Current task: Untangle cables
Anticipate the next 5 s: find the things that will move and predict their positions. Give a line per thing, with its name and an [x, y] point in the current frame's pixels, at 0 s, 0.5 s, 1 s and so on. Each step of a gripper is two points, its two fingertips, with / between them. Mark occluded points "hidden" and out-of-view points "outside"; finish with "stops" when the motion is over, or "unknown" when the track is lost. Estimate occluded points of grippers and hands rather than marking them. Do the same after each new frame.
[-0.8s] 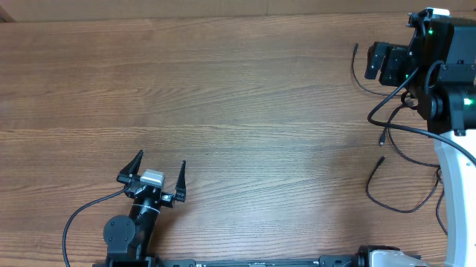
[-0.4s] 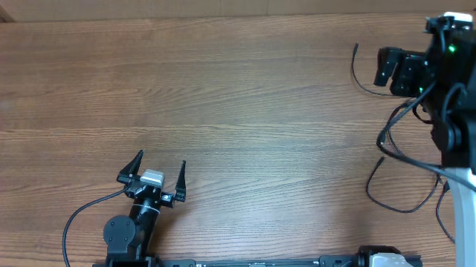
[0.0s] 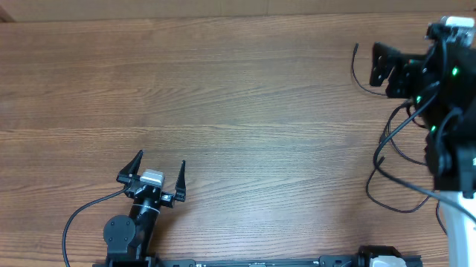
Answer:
robot's right gripper: [376, 49]/[426, 52] [351, 88]/[393, 85] [346, 132]/[387, 126] [341, 147]/[380, 142] [340, 150]/[378, 146] [335, 152]/[374, 145] stops

